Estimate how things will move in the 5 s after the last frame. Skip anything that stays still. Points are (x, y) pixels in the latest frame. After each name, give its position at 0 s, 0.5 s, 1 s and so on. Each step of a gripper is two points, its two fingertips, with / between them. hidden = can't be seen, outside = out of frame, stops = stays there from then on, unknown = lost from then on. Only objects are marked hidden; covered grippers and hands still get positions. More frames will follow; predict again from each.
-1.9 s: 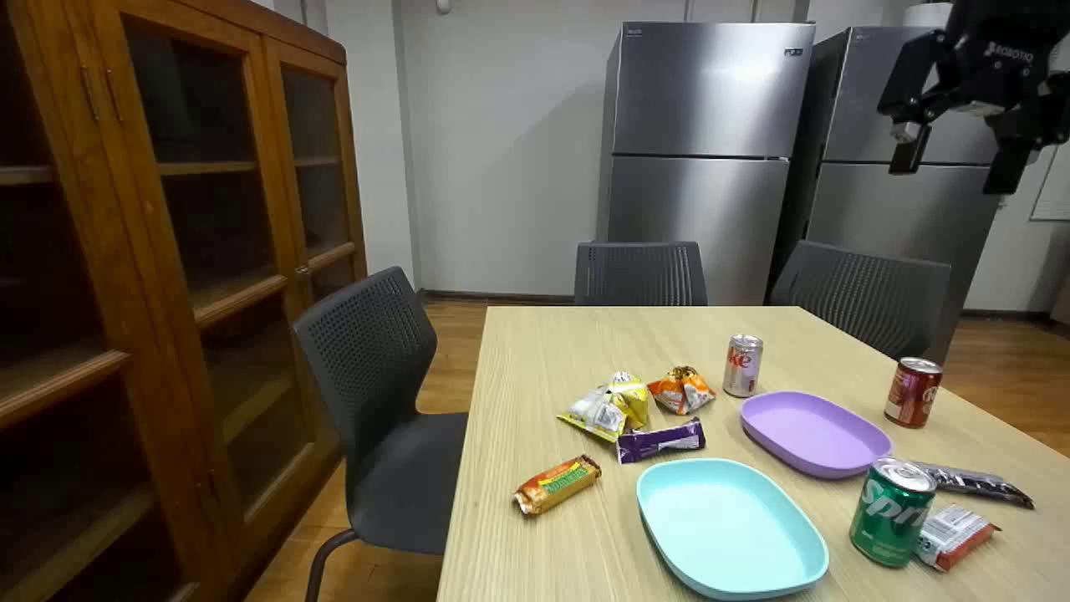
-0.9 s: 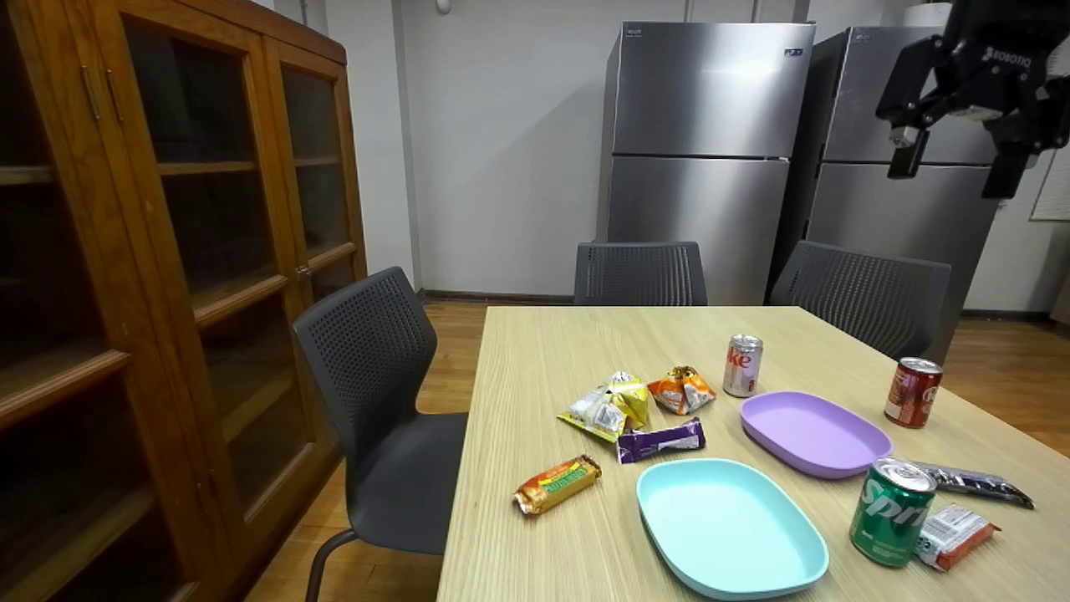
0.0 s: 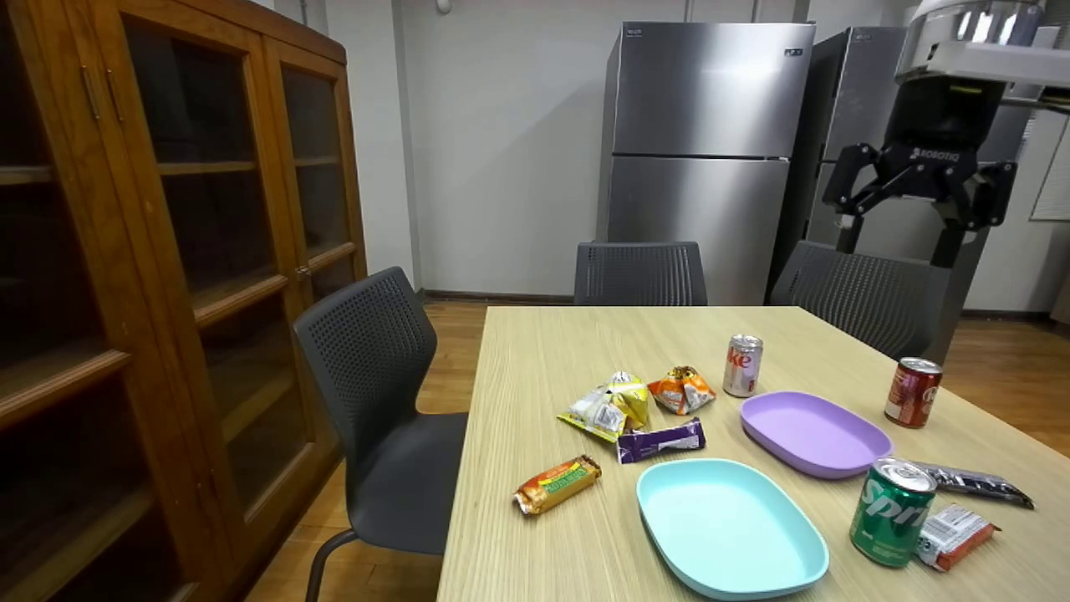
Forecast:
gripper: (935, 267)/(849, 255) (918, 301)/(832, 292) (886, 305)/(809, 299) (868, 304)/(795, 300) (867, 305)/(795, 301) (830, 334)/(764, 328) (805, 345)/(745, 340) (786, 350)/(731, 346) (773, 354)/(721, 350) (765, 353)/(715, 350) (758, 340)/(725, 338)

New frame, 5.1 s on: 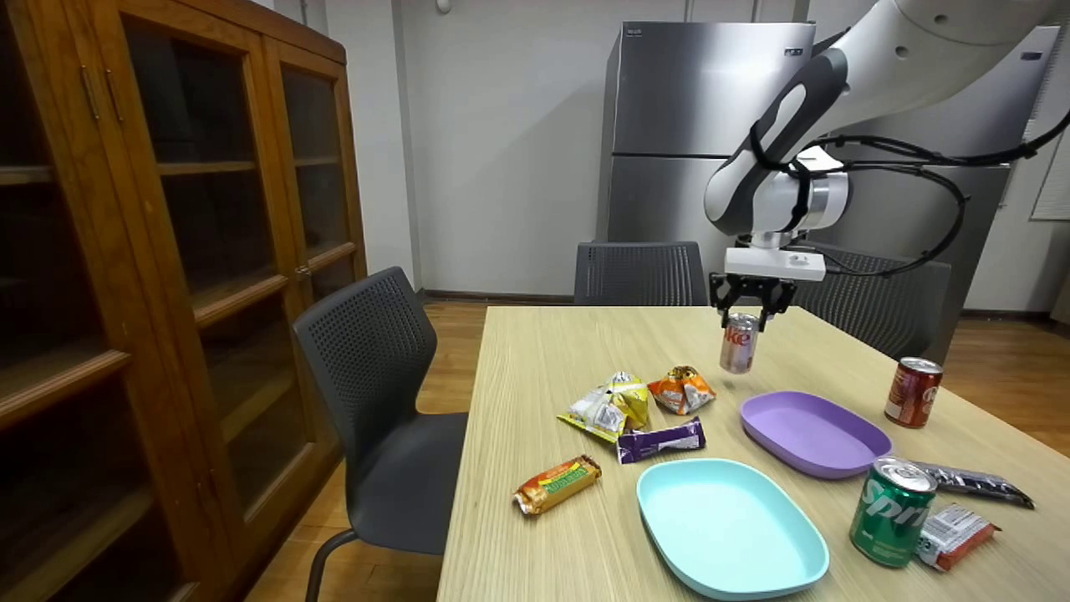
silver Diet Coke can: (739, 343) (748, 319) (769, 330) (790, 362) (792, 381) (784, 389) (779, 395) stops
gripper: (759, 330)/(726, 327) (766, 296)/(732, 294) (790, 314)/(753, 311) (815, 345)/(775, 344) (813, 363)/(773, 363) (805, 371)/(766, 372) (798, 376)/(759, 377) (807, 361)/(749, 362) (817, 334)/(757, 333) (859, 325)/(794, 321) (901, 328)/(832, 317)

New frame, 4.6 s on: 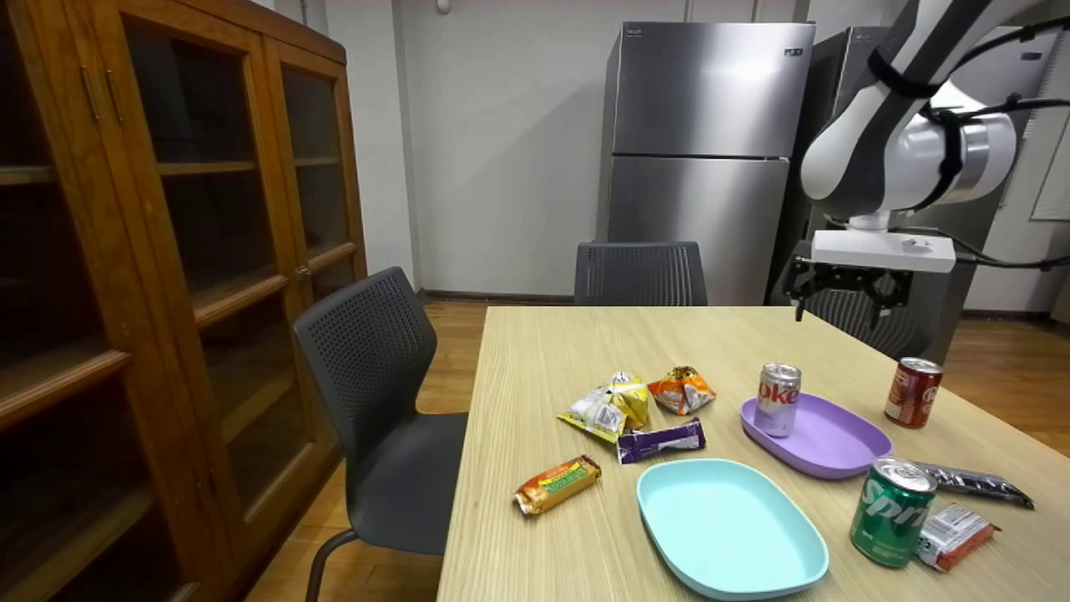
dark red soda can: (913, 393) (913, 393) (913, 393) (913, 393) (913, 393) (913, 393) (907, 387) (891, 373) (876, 360) (838, 359) (814, 373)
gripper: (868, 326)/(802, 320) (907, 329)/(838, 317) (934, 342)/(865, 329) (942, 359)/(874, 346) (943, 370)/(876, 358) (954, 378)/(886, 367) (937, 384)/(891, 376) (930, 372)/(886, 364) (902, 353)/(860, 346) (862, 352)/(820, 344) (841, 366)/(800, 357)

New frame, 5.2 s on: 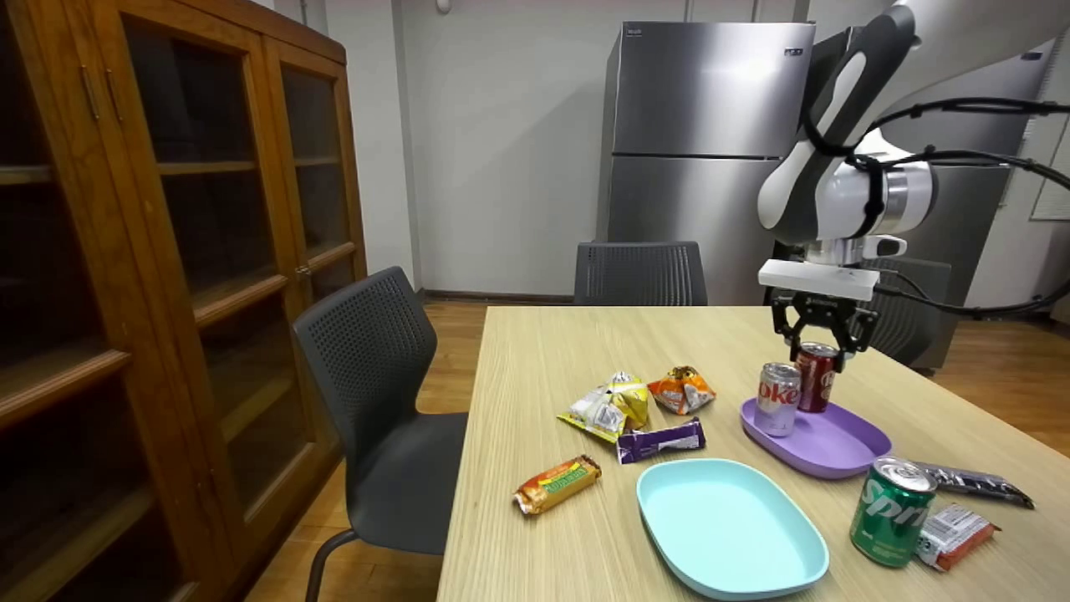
gripper: (838, 370)/(797, 361) (836, 372)/(794, 363) (835, 377)/(794, 367) (836, 382)/(793, 372) (844, 354)/(783, 341) (831, 319)/(768, 308) (833, 318)/(770, 314) (839, 327)/(780, 326) (840, 339)/(780, 338) (856, 358)/(795, 359) (877, 379)/(815, 382)

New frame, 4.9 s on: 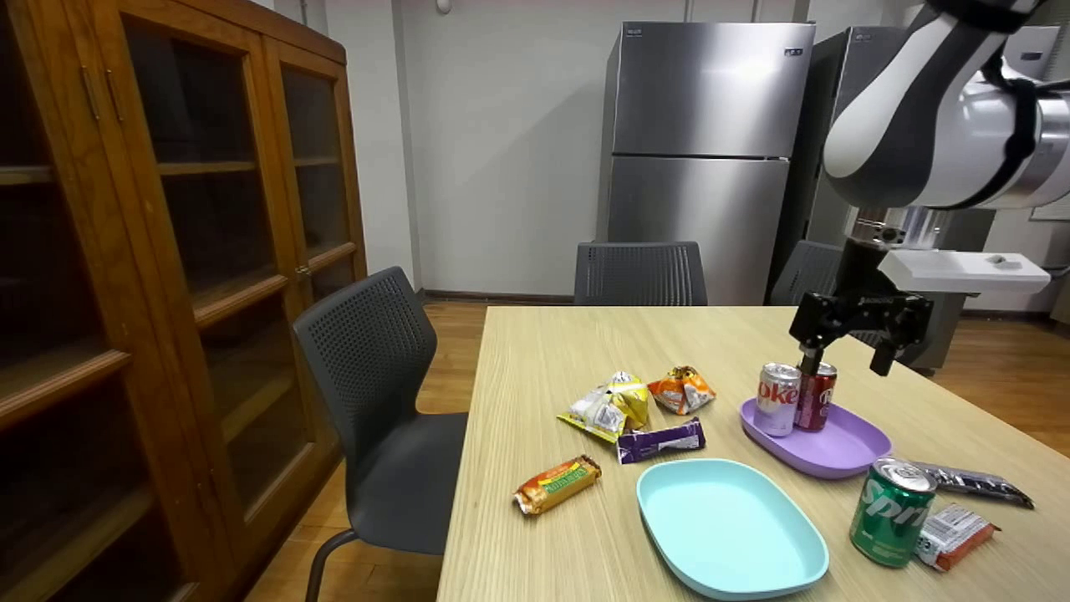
green Sprite can: (891, 513) (891, 513) (891, 513) (891, 513) (891, 513) (891, 513) (884, 503) (866, 467) (853, 422) (850, 409) (845, 412)
gripper: (873, 372)/(812, 375) (890, 405)/(825, 410) (911, 431)/(845, 438) (922, 457)/(855, 464) (935, 483)/(867, 491) (927, 499)/(877, 506) (920, 499)/(876, 505) (897, 454)/(853, 458) (881, 411)/(839, 413) (882, 397)/(841, 398) (871, 406)/(831, 406)

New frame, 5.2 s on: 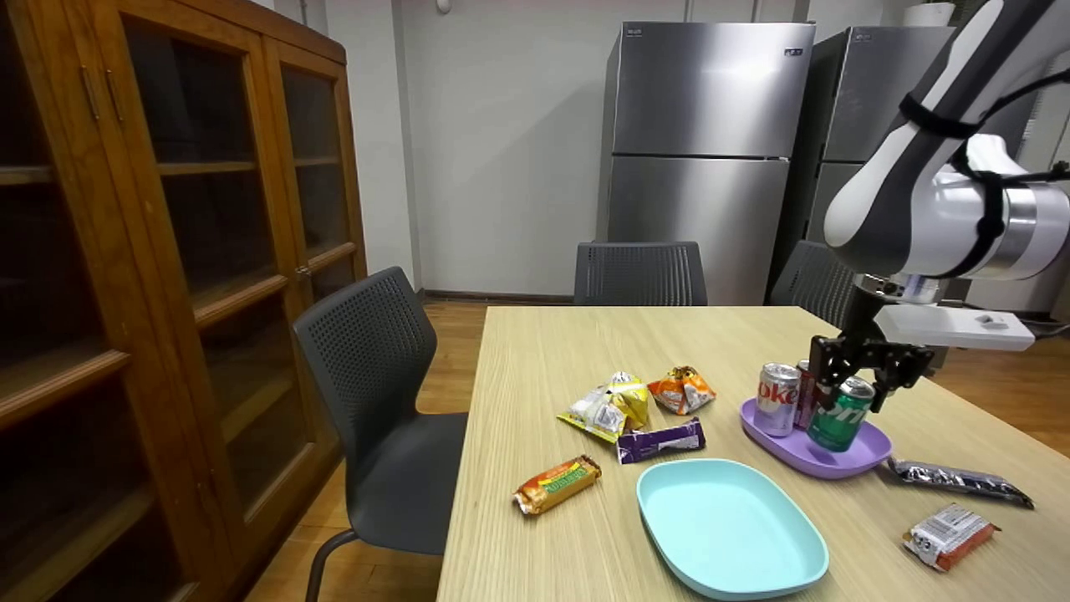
gripper: (868, 408)/(827, 408) (864, 411)/(823, 411) (872, 398)/(812, 397) (875, 366)/(814, 365) (871, 350)/(808, 351) (807, 348)/(749, 353) (730, 358)/(673, 370) (672, 378)/(618, 395) (631, 393)/(577, 411) (627, 394)/(574, 411) (628, 409)/(570, 427)

